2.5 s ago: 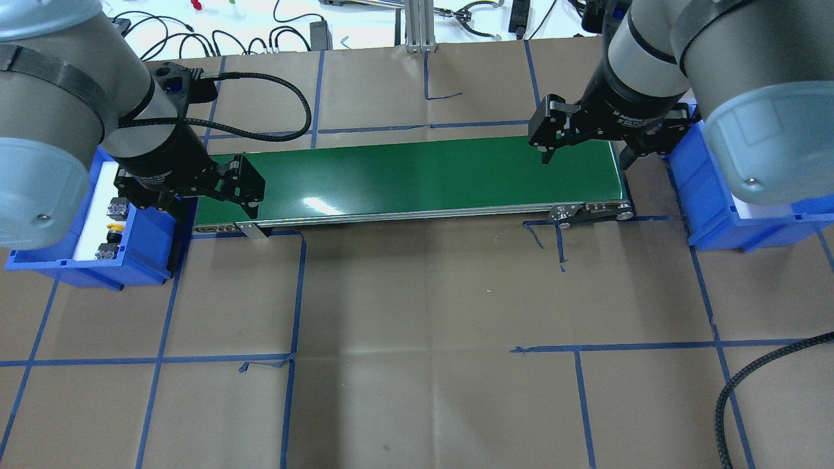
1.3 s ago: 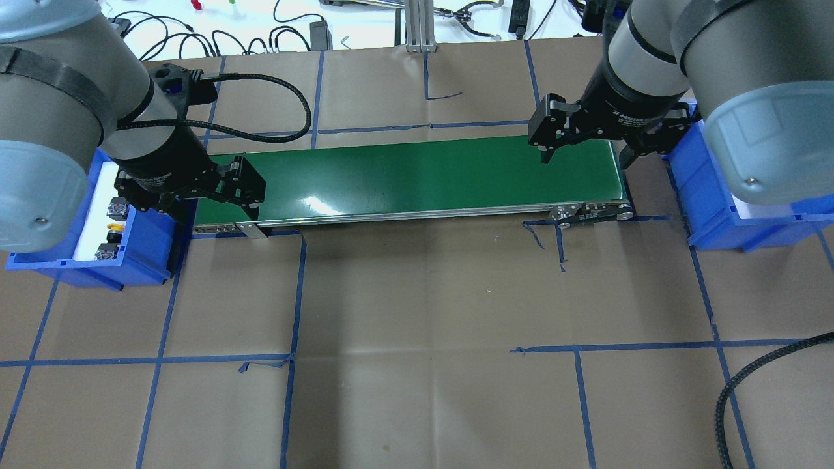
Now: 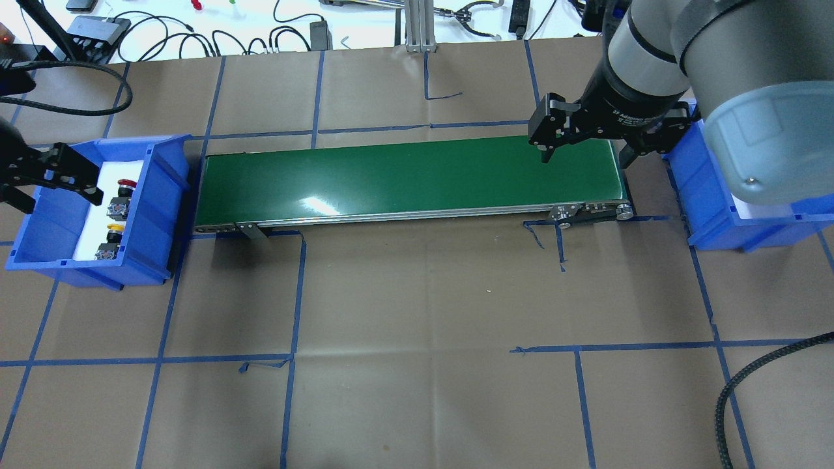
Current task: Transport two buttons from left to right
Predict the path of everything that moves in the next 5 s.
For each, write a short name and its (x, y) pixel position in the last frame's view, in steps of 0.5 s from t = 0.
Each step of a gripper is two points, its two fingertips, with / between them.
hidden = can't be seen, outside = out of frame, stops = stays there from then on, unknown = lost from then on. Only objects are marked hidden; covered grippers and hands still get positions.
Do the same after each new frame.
yellow push button: (111, 242) (111, 242) (111, 242) (111, 242) (111, 242) (111, 242) (111, 242) (111, 242) (98, 235) (68, 217) (36, 184)
robot's left gripper: (39, 206)/(102, 199) outside/(44, 195) (3, 193)/(57, 189) (37, 211)/(87, 209) (63, 232)/(110, 230) (79, 247)/(124, 245) (89, 254)/(132, 252) (94, 253)/(131, 252) (101, 250)/(120, 249) (69, 227)/(90, 227) (2, 189)/(26, 189)

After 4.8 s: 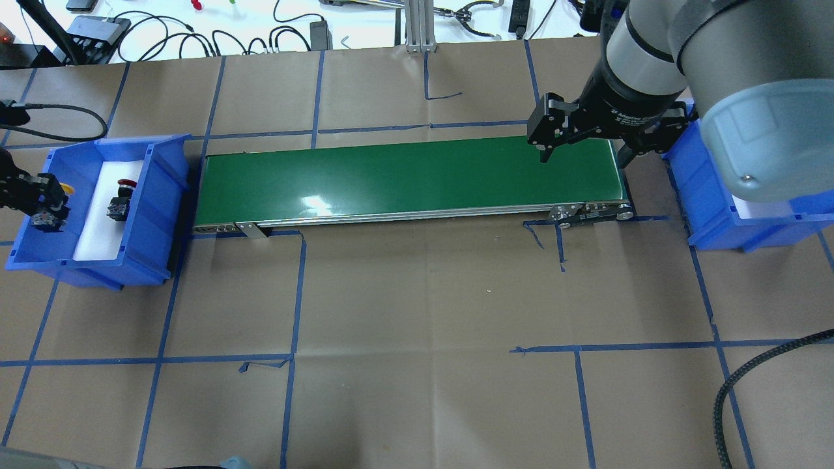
yellow push button: (53, 208) (36, 162) (114, 131) (211, 135) (255, 153) (266, 170) (269, 178) (273, 181) (284, 179) (297, 179) (304, 178)
robot's left gripper: (28, 208)/(51, 208) (23, 168)/(47, 168) (104, 136)/(127, 137) (209, 139)/(232, 139) (251, 158)/(272, 157) (258, 175)/(278, 175) (258, 181)/(279, 181) (242, 171)/(286, 169) (220, 140)/(272, 139) (185, 121)/(243, 119) (93, 124)/(151, 120)

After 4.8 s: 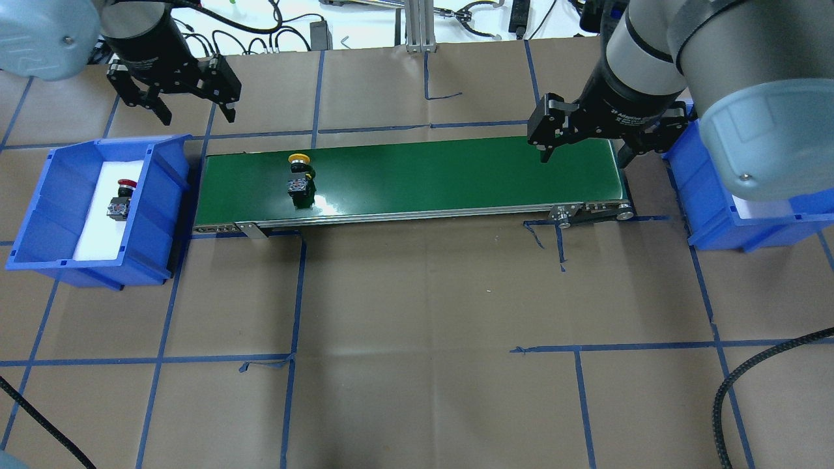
yellow push button: (301, 179) (309, 177) (325, 176) (337, 173) (347, 173) (357, 172) (368, 171) (380, 171) (391, 170) (402, 169) (413, 168)
robot's left gripper: (143, 121)/(202, 118) (35, 126)/(93, 122) outside/(39, 125) (29, 123)/(81, 122) (61, 142)/(109, 142) (71, 168)/(115, 166) (85, 182)/(128, 180) (96, 193)/(138, 190) (102, 200)/(143, 198) (106, 204)/(143, 202) (114, 202)/(133, 202)

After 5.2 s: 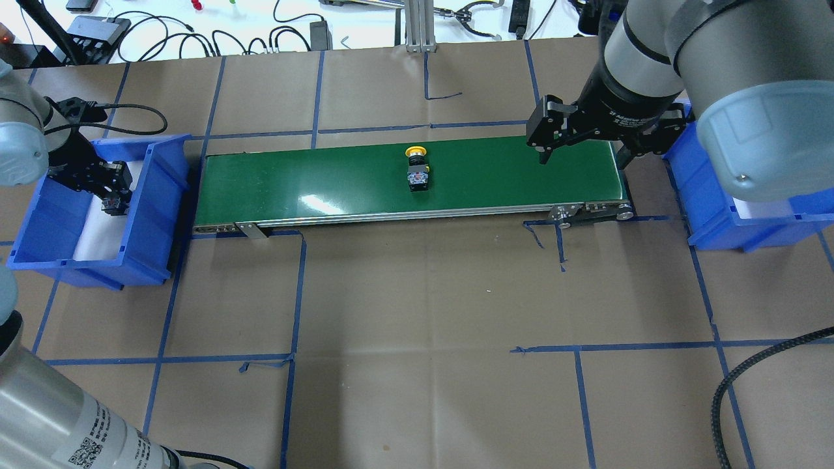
yellow push button: (417, 168) (428, 168) (439, 167) (450, 166) (464, 164) (476, 164) (487, 163) (498, 162) (507, 162) (522, 161) (533, 160)
red push button: (117, 197) (113, 173) (135, 147) (157, 122) (214, 154) (231, 173) (239, 185) (254, 188) (264, 187) (278, 186) (290, 186)
robot's left gripper: (110, 198)/(129, 198) (75, 170)/(96, 170) (63, 129)/(87, 129) (162, 126)/(187, 124) (213, 160)/(236, 159) (226, 180)/(248, 179) (229, 188)/(251, 186) (207, 169)/(255, 166) (178, 136)/(232, 132) (180, 147)/(241, 139) (188, 178)/(253, 169)
robot's right gripper: (546, 157)/(616, 162) (546, 157)/(616, 162) (546, 156)/(616, 162) (545, 156)/(616, 162) (546, 155)/(616, 161) (540, 146)/(607, 152) (513, 122)/(570, 128) (499, 124)/(548, 130) (501, 135)/(548, 141) (505, 146)/(551, 152) (511, 153)/(551, 157)

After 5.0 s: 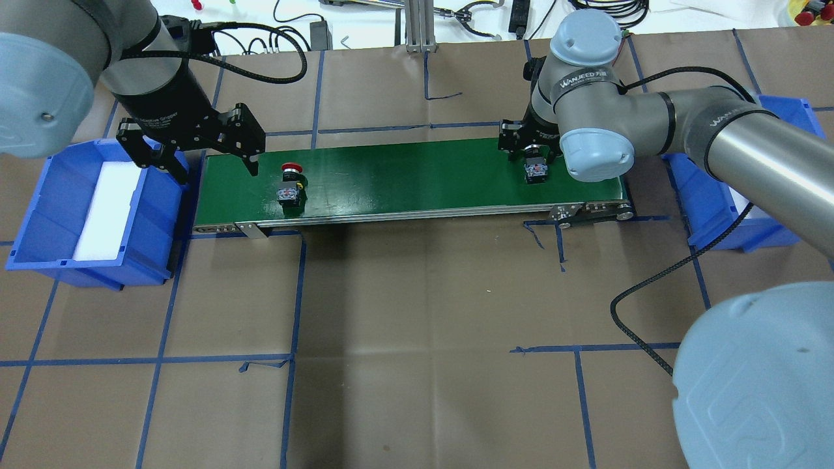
yellow push button: (534, 160) (545, 150) (597, 114) (747, 94) (797, 114) (780, 147) (755, 178) (747, 188) (742, 192) stops
red push button: (291, 186) (303, 185) (314, 185) (324, 184) (334, 183) (344, 182) (356, 181) (366, 180) (376, 180) (385, 179) (394, 179)
robot's right gripper: (512, 153)/(551, 157) (531, 149)/(551, 150) (585, 108)/(608, 107) (740, 82)/(768, 78) (786, 107)/(811, 103) (759, 148)/(780, 144) (741, 171)/(761, 167) (733, 182)/(753, 179) (732, 185)/(758, 182) (732, 174)/(780, 169) (762, 133)/(817, 129)

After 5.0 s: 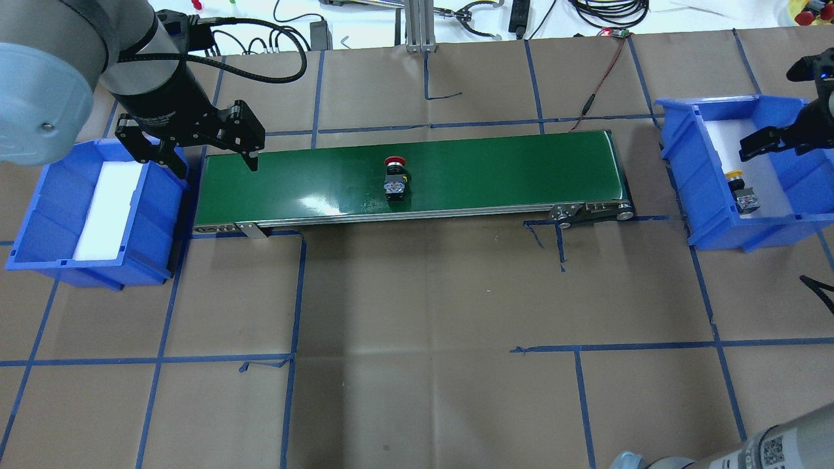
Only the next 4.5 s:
red push button: (395, 179) (408, 177) (422, 176) (435, 176) (447, 175) (458, 175) (469, 174) (481, 173) (493, 173) (502, 171)
robot's left gripper: (188, 174)/(253, 166) (188, 175)/(252, 167) (187, 175)/(252, 168) (186, 174)/(251, 167) (185, 174)/(250, 167) (183, 173)/(248, 166) (181, 170)/(246, 163) (179, 168)/(245, 161) (177, 164)/(242, 158) (175, 162)/(240, 155)
robot's right gripper: (763, 130)/(819, 126) (732, 69)/(794, 69) (599, 65)/(663, 63) (496, 104)/(555, 101) (484, 139)/(538, 141) (485, 143)/(538, 146) (484, 137)/(535, 142) (480, 148)/(529, 152) (479, 168)/(526, 173) (483, 176)/(521, 180)

